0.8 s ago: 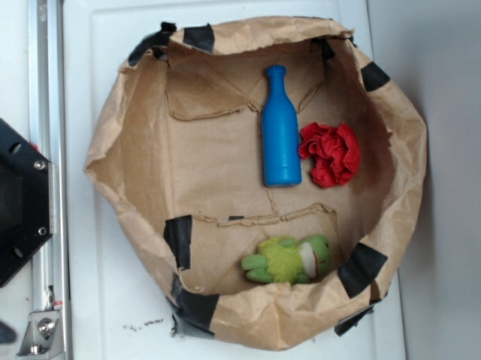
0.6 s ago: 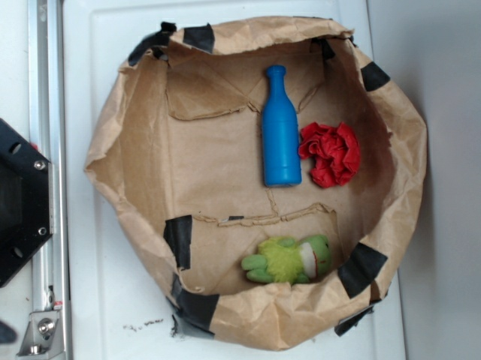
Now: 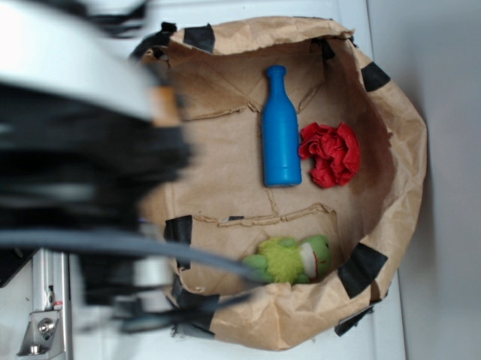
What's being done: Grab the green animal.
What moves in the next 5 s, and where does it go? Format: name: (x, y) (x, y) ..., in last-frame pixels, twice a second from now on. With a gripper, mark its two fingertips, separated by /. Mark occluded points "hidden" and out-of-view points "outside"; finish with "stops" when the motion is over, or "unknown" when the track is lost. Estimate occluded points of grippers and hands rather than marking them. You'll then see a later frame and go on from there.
blue plastic bottle: (280, 133) (280, 133) (280, 133) (280, 133) (280, 133) (289, 132) (281, 135) (265, 140) (262, 116) (260, 103) (262, 99)
red crumpled paper: (331, 154) (331, 154) (331, 154) (331, 154) (331, 154) (344, 152) (345, 155) stops
black robot gripper: (154, 266)/(150, 86) (243, 251)/(242, 126) (238, 239)/(251, 138) (255, 249)/(268, 159) (287, 272)/(292, 186) (296, 268)/(301, 192) (297, 267)/(302, 207) (292, 268)/(296, 219) (278, 260)/(282, 183) (272, 249)/(274, 154) (271, 259)/(275, 169)

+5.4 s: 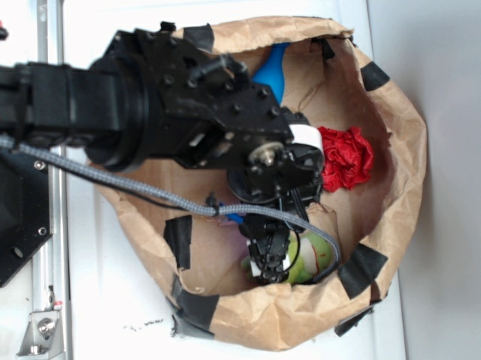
green plush frog: (289, 259) (288, 258) (287, 256) (289, 247) (304, 247) (311, 244) (312, 243) (318, 245) (324, 243) (293, 224) (239, 197)
blue plastic bottle: (263, 95) (268, 96) (272, 97) stops
red crumpled paper: (343, 157) (332, 158) (322, 159) (318, 160) (319, 160) (320, 160) (322, 160) (328, 160) (339, 159) (332, 159) (320, 160)
black robot gripper: (270, 272)/(277, 187) (265, 274)/(270, 198) (260, 276)/(264, 209) (262, 273)/(268, 217) (258, 269)/(265, 197) (272, 274)/(280, 195) (300, 280)/(308, 206) (315, 278)/(325, 214) (323, 268)/(330, 221) (292, 246)/(296, 208) (241, 221)/(243, 179)

